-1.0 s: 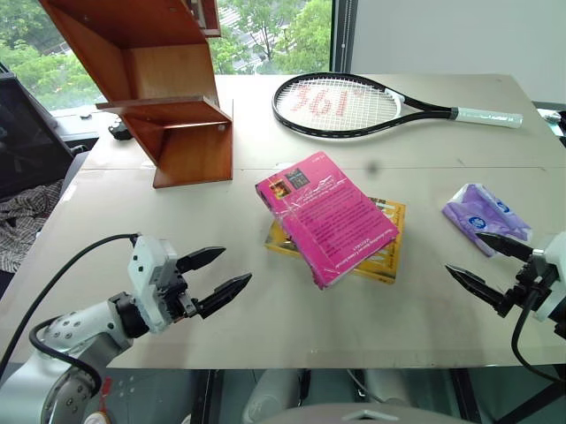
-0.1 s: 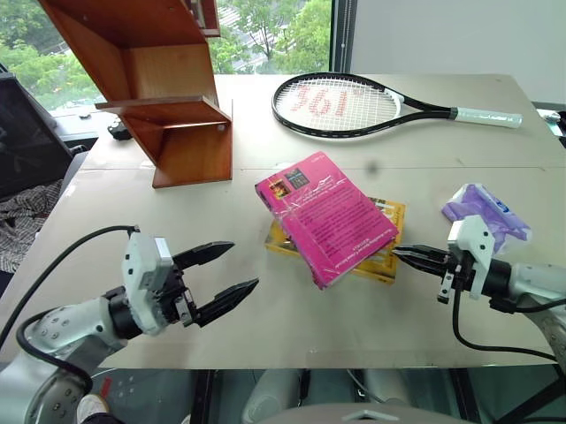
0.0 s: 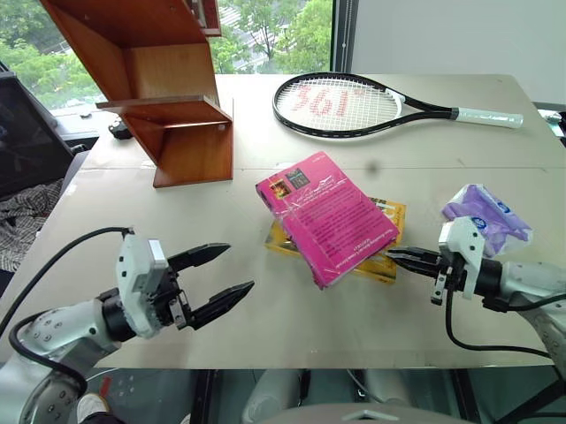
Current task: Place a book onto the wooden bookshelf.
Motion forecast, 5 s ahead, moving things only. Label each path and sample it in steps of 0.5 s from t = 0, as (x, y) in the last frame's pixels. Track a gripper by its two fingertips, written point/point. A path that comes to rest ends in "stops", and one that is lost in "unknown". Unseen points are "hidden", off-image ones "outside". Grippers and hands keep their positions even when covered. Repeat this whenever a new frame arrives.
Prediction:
pink book: (325, 216) (316, 210) (307, 204) (306, 202) (306, 201) (310, 201) (308, 198) (256, 114) (208, 12) (150, 69) (148, 86)
left gripper: (231, 246)/(255, 283) (234, 254)/(257, 298) (233, 256)/(257, 300) (220, 239)/(232, 245) (256, 207)/(254, 211) (276, 191)/(271, 211) (281, 190)/(275, 204) (226, 110)/(224, 129) (177, 7)/(177, 37) (159, 51)/(159, 79) (179, 58)/(177, 99)
right gripper: (388, 250)/(385, 254) (367, 243)/(364, 248) (348, 236)/(346, 242) (405, 224)/(394, 267) (423, 200)/(402, 247) (424, 198)/(401, 245) (426, 197)/(401, 243) (429, 175)/(405, 220) (444, 133)/(419, 178) (461, 109)/(440, 157) (463, 114)/(440, 166)

